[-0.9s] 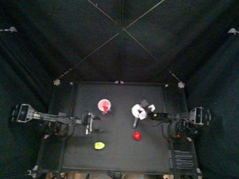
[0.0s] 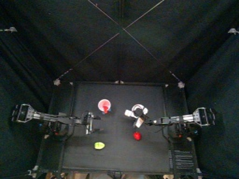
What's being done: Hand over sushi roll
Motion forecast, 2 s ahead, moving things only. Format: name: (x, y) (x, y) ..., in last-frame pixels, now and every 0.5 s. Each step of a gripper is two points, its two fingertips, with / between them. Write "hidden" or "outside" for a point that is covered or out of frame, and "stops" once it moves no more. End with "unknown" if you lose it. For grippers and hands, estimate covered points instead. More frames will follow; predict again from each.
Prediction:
white sushi roll: (128, 113) (121, 121) (117, 124) stops
robot's left gripper: (101, 120)/(100, 129) (105, 120)/(104, 129) (109, 120)/(109, 129) (113, 120)/(112, 129) (114, 121)/(113, 129)
robot's right gripper: (130, 118)/(133, 112) (124, 126)/(125, 119) (120, 129)/(121, 122) stops

